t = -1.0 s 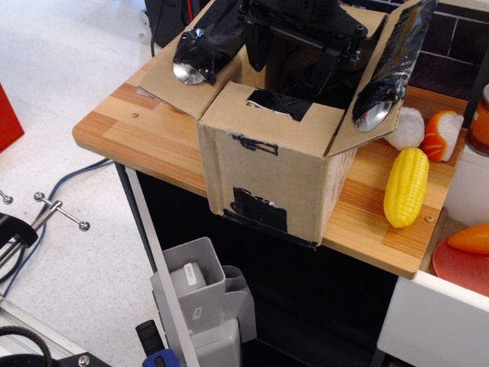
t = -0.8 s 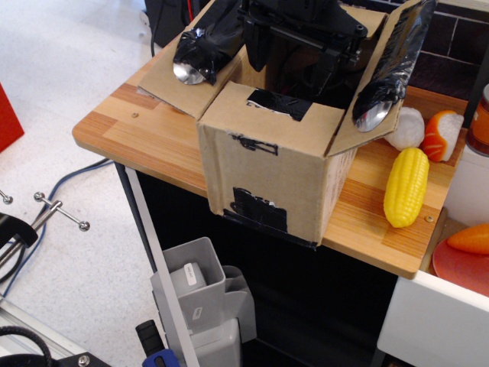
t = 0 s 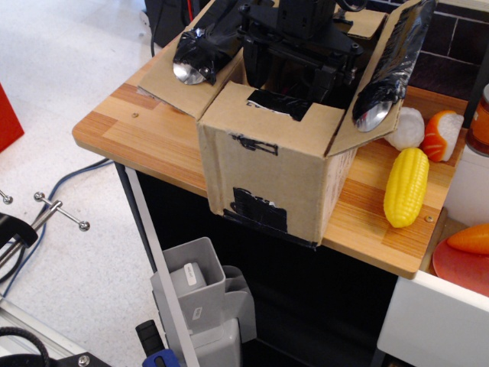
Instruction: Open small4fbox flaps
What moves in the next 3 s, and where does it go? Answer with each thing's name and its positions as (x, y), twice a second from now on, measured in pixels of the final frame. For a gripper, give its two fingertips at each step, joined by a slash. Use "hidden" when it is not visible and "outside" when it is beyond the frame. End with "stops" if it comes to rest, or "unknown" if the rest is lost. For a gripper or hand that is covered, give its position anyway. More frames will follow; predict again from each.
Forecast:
small cardboard box flap with black tape: (274, 118) (272, 122) (272, 115) (268, 108) (263, 105) (254, 122) (246, 138)
black robot gripper: (256, 89)/(314, 110) (252, 104)/(310, 125) (251, 90)/(313, 111) (255, 84)/(323, 105) (252, 83)/(325, 104) (232, 106)/(309, 126) (212, 128)/(293, 148)

